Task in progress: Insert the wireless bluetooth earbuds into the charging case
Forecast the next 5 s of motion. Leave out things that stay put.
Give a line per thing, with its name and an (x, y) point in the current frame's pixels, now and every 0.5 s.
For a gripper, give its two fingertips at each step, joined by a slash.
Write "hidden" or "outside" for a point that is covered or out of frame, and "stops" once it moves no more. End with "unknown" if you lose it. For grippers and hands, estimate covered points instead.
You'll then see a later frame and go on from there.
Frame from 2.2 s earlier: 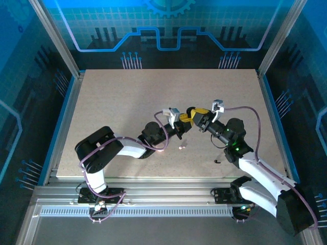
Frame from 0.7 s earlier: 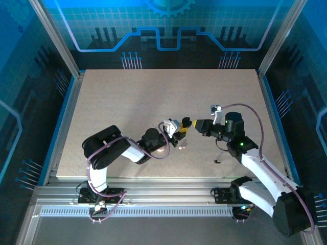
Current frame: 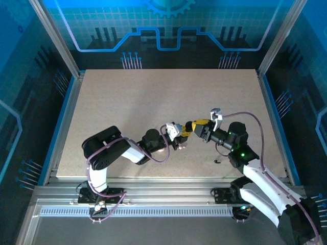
black charging case: (189, 127) (190, 124) (190, 123) (192, 124) (193, 124) (185, 120) (167, 117) (149, 116) (133, 118) (130, 120) (128, 120)
black earbud: hidden hidden hidden hidden hidden (180, 155) (174, 154) (171, 154) stops
robot's left gripper: (188, 130)/(190, 132) (189, 128)/(190, 130) (189, 126)/(191, 129) (190, 125)/(191, 128) (193, 128)/(194, 131) (185, 119)/(187, 120) (168, 119)/(170, 120) (147, 119)/(149, 119) (134, 122)/(137, 122) (130, 124)/(132, 124) (129, 124)/(131, 124)
robot's right gripper: (193, 123)/(195, 122) (192, 123)/(194, 122) (192, 122)/(194, 121) (193, 122)/(195, 121) (197, 122)/(200, 120) (197, 126)/(200, 126) (191, 135)/(196, 135) (180, 148)/(187, 150) (169, 150)/(175, 154) (168, 152)/(173, 155) (171, 152)/(176, 155)

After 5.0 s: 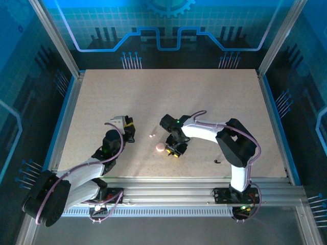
black charging case: (128, 120) (128, 120) (129, 121) (134, 121) (152, 124) (166, 126) (175, 129) (176, 128) (177, 126) stops
black earbud: (171, 154) (171, 154) (171, 153) (174, 150) hidden hidden hidden (181, 127) stops
robot's left gripper: (129, 124)/(131, 124) (129, 124)/(131, 124) (128, 123)/(131, 123) (133, 125)/(135, 125) (149, 127)/(151, 128) (169, 130)/(171, 132) (173, 132)/(174, 134) (175, 133)/(176, 136) (175, 128)/(176, 131) stops
robot's right gripper: (171, 152)/(175, 155) (171, 152)/(175, 154) (172, 152)/(174, 154) (176, 148)/(179, 150) (181, 136)/(184, 137) (190, 124)/(194, 125) (187, 122)/(190, 121) (183, 125)/(186, 124) (182, 127)/(185, 125) (183, 124)/(186, 122) (182, 123)/(184, 122)

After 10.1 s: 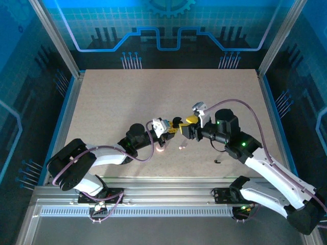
robot's right gripper: (180, 125)/(187, 120) (183, 138)/(186, 127) (181, 138)/(183, 127) (181, 136)/(182, 125) (181, 134)/(183, 124) (181, 134)/(183, 124) (182, 134)/(183, 125) (184, 136)/(185, 127) (184, 136)/(185, 128) (182, 136)/(183, 129) (181, 134)/(182, 127)

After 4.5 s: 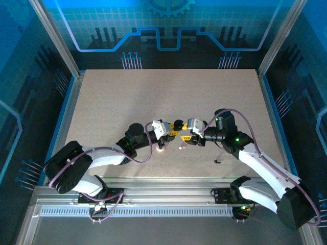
black charging case: (178, 125) (178, 125) (178, 124) (178, 124) (178, 125) (178, 125) (176, 127) (173, 129) (171, 131) stops
black earbud: (178, 128) (178, 127) (177, 127) (177, 127) (177, 127) (177, 127) (175, 129) (172, 132) (170, 133) stops
black earbud: (217, 162) (217, 162) (217, 162) (217, 162) (217, 162) (217, 162) hidden hidden hidden hidden (213, 156)
robot's left gripper: (177, 128)/(178, 131) (176, 127)/(178, 130) (176, 127)/(178, 130) (176, 128)/(178, 130) (176, 128)/(178, 130) (176, 128)/(178, 130) (172, 132)/(174, 134) (170, 134)/(171, 136) stops
robot's right gripper: (182, 136)/(183, 129) (181, 134)/(182, 127) (182, 133)/(183, 126) (181, 133)/(183, 125) (180, 131)/(181, 124) (180, 131)/(181, 124) (195, 132)/(199, 128) (210, 153)/(217, 154) (213, 165)/(219, 169) (211, 160)/(217, 164) (209, 149)/(214, 152)

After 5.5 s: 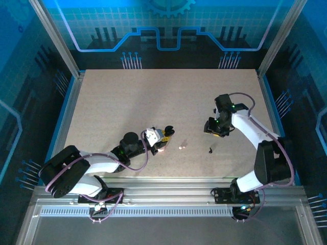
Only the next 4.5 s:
black earbud: (211, 151) (211, 151) (211, 151) (209, 152) (208, 153) (206, 154) (206, 154) (207, 156) stops
robot's right gripper: (207, 132)/(214, 134) (206, 140)/(213, 142) (204, 145)/(211, 147) (202, 147)/(208, 149) (200, 151)/(206, 152) (200, 143)/(206, 144) (198, 148)/(207, 148) (202, 156)/(211, 156) stops

